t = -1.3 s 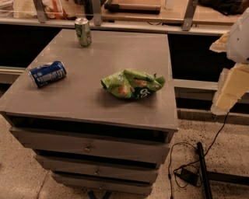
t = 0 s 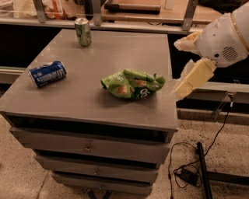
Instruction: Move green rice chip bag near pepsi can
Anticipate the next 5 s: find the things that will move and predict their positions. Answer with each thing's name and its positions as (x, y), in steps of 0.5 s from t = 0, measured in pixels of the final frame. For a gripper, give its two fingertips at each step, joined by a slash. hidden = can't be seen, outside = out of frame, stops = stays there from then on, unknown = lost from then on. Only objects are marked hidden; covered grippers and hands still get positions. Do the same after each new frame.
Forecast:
green rice chip bag: (132, 84) (132, 84) (132, 84) (132, 84) (130, 87) (121, 83) (111, 66) (93, 59) (78, 56) (75, 62) (72, 67)
robot gripper: (175, 45)/(174, 99) (166, 49)/(161, 100) (157, 53)/(148, 102) (145, 60)/(135, 100) (132, 70)/(128, 89) (122, 67)/(120, 78) (114, 52)/(110, 59) (96, 45)/(92, 52) (81, 42)/(78, 48) (78, 48)/(74, 54) (75, 54)/(71, 60)

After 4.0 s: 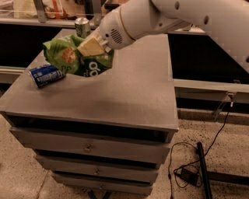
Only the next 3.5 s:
green rice chip bag: (78, 56) (75, 62) (72, 67) (72, 71) (81, 77) stops
robot gripper: (81, 42)/(78, 48) (78, 48)/(74, 54) (75, 54)/(71, 60) (75, 59)/(71, 64) (79, 62)/(76, 68) (103, 47)/(88, 75) (126, 41)/(108, 76) (141, 41)/(123, 75)

